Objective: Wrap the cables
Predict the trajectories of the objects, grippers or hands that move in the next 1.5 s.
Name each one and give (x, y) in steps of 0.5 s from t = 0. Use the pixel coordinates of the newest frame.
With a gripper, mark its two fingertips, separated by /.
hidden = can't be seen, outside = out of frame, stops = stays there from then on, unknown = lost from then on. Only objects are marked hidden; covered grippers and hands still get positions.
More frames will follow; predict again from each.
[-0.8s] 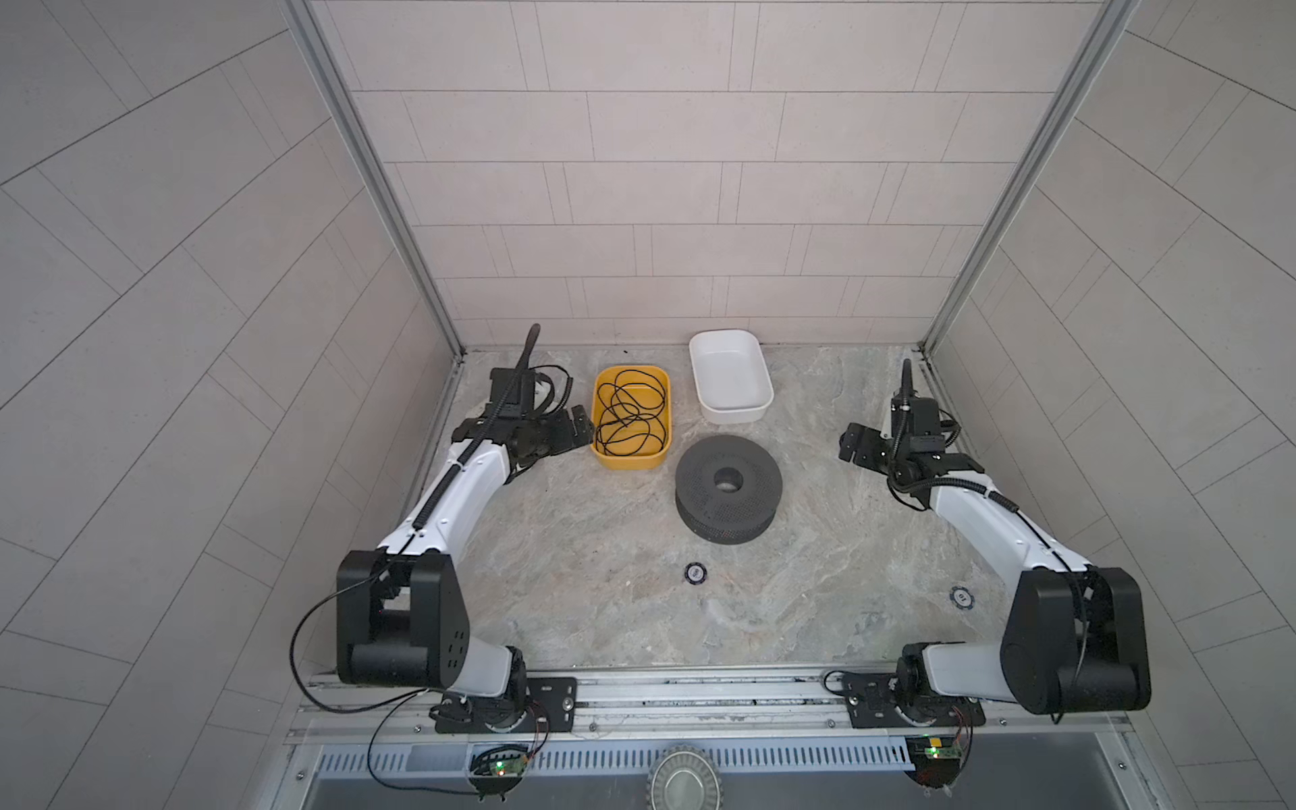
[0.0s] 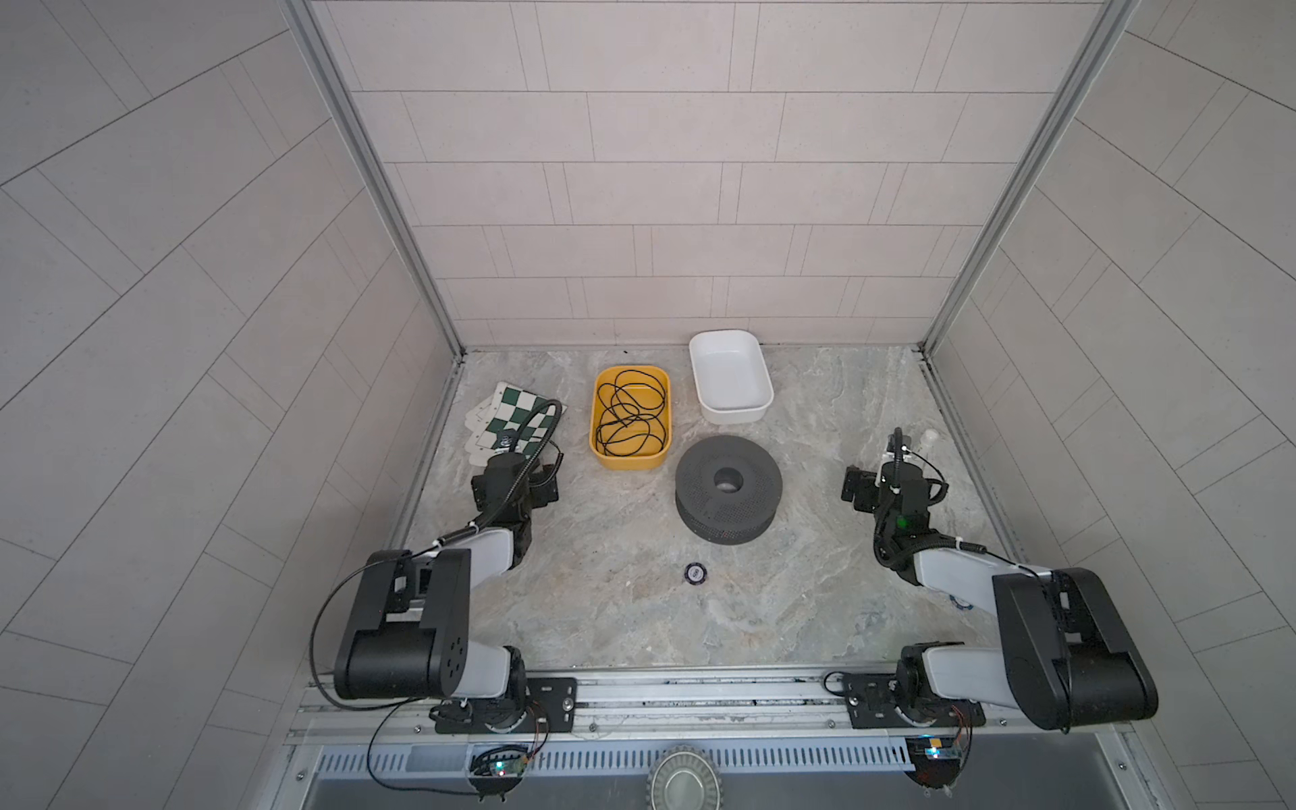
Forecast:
left gripper: (555, 405)/(557, 407) (535, 428)/(538, 430) (518, 446)/(522, 448) (518, 446)/(522, 448)

